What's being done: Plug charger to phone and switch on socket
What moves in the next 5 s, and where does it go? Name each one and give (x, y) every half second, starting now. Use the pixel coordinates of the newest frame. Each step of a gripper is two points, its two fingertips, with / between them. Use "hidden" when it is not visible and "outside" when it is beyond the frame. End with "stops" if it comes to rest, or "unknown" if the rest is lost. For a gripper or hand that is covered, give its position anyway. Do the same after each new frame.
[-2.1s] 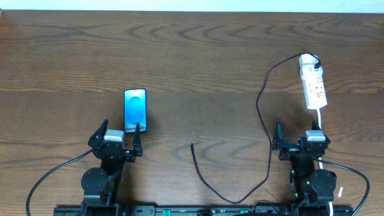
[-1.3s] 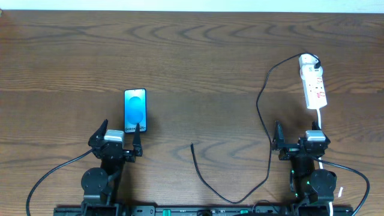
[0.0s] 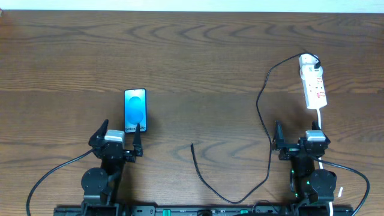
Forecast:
robot's left gripper: (109, 121)/(138, 125) (114, 120)/(142, 126) (113, 106)/(142, 112) (115, 89)/(143, 94) (112, 73)/(141, 78) (112, 66)/(140, 70) (113, 62)/(141, 66) (116, 68)/(142, 72) (111, 91)/(137, 92) (114, 96)/(138, 97) (113, 97)/(139, 97)

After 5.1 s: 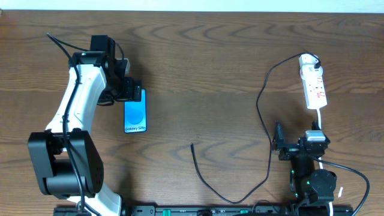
robot's left gripper: (113, 98)/(140, 98) (121, 96)/(147, 97) (123, 105)/(149, 105) (121, 107)/(147, 106) (122, 113)/(147, 111) (122, 112)/(147, 110) (122, 111)/(147, 109) (121, 110)/(146, 109) (122, 110)/(147, 109) stops

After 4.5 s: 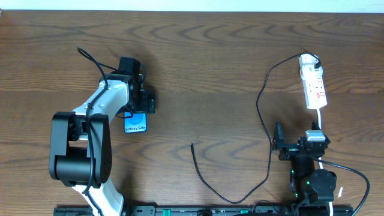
blue-screen smartphone: (135, 110) (136, 111) (137, 111) (136, 111) (136, 111) (136, 111) (136, 111) (136, 111) (136, 111) (136, 110) (144, 102)

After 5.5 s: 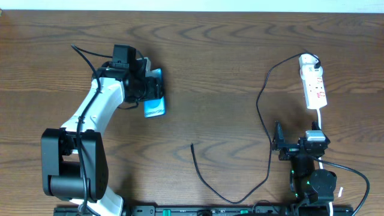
blue-screen smartphone: (153, 93) (174, 83) (187, 76) (188, 75) (188, 74) (188, 74) (188, 74) (185, 72) (176, 67) (171, 65) (170, 64)
robot's left gripper: (143, 95)/(161, 93) (177, 80)/(184, 65) (187, 84)/(188, 62) (187, 82)/(189, 61) (187, 82)/(189, 61) (187, 82)/(189, 61) (187, 82)/(189, 61) (187, 81)/(188, 60) (174, 74)/(177, 55) (168, 72)/(174, 54) (167, 72)/(173, 54)

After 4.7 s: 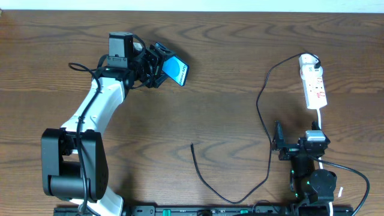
blue-screen smartphone: (170, 64) (170, 64) (169, 64) (169, 64) (169, 64) (169, 64) (169, 64) (169, 64) (171, 64) (178, 65) (187, 65)
robot's left gripper: (168, 72)/(173, 54) (167, 72)/(173, 54) (167, 71)/(173, 54) (167, 71)/(173, 54) (167, 71)/(173, 54) (167, 71)/(173, 54) (167, 71)/(173, 54) (167, 71)/(173, 54) (166, 72)/(172, 54) (174, 72)/(182, 56) (183, 73)/(191, 57)
robot's right gripper: (279, 123)/(312, 122) (284, 117)/(319, 117) (278, 119)/(312, 116) (272, 106)/(305, 100) (251, 73)/(277, 61) (237, 60)/(258, 44) (228, 60)/(249, 50) (196, 71)/(214, 64) (180, 79)/(198, 70) (183, 78)/(195, 73) (186, 77)/(197, 73)

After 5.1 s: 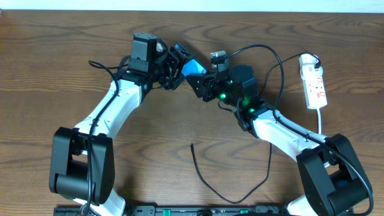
blue-screen smartphone: (189, 65) (193, 65) (197, 66) (197, 67) (212, 59) (226, 51) (221, 45) (210, 40) (205, 41) (201, 44) (198, 47)
robot's left gripper: (185, 74)/(193, 57) (190, 74)/(197, 57) (194, 75)/(201, 58) (194, 75)/(201, 58) (191, 71)/(200, 49) (181, 62)/(188, 40) (178, 45)/(185, 25) (178, 40)/(185, 20) (185, 41)/(192, 22) (185, 41)/(192, 22) (187, 38)/(192, 26)
robot's right gripper: (187, 77)/(197, 74) (188, 76)/(197, 73) (192, 75)/(197, 73) (197, 73)/(197, 73) (212, 65)/(212, 65) (227, 53)/(227, 53) (218, 43)/(218, 43) (208, 42)/(208, 42) (200, 45)/(200, 45) (193, 51)/(193, 51) (192, 51)/(192, 51)

